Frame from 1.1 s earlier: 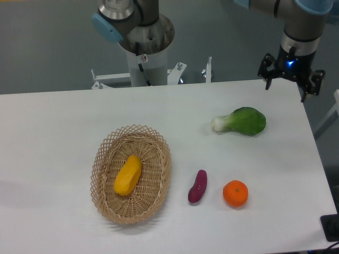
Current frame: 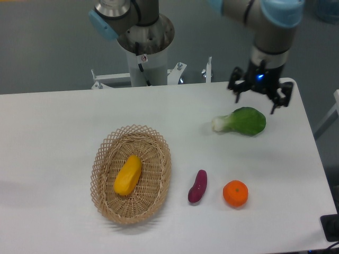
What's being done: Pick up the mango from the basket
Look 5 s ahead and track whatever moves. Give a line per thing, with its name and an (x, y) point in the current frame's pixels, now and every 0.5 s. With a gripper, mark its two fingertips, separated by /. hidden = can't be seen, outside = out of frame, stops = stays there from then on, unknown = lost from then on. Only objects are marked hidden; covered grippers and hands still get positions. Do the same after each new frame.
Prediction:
yellow mango: (128, 175) (128, 175) (128, 175) (128, 175) (128, 175) (128, 175) (143, 175) (167, 174) (190, 173) (243, 144) (285, 114)
gripper: (272, 110)/(240, 100) (212, 131)/(180, 123) (165, 154)/(136, 145) (148, 164)/(122, 154) (143, 170)/(118, 160) (143, 173)/(118, 164) (138, 174)/(125, 169) (137, 177)/(126, 173) (183, 177)/(169, 174) (255, 141)/(240, 137) (300, 109)/(285, 104)

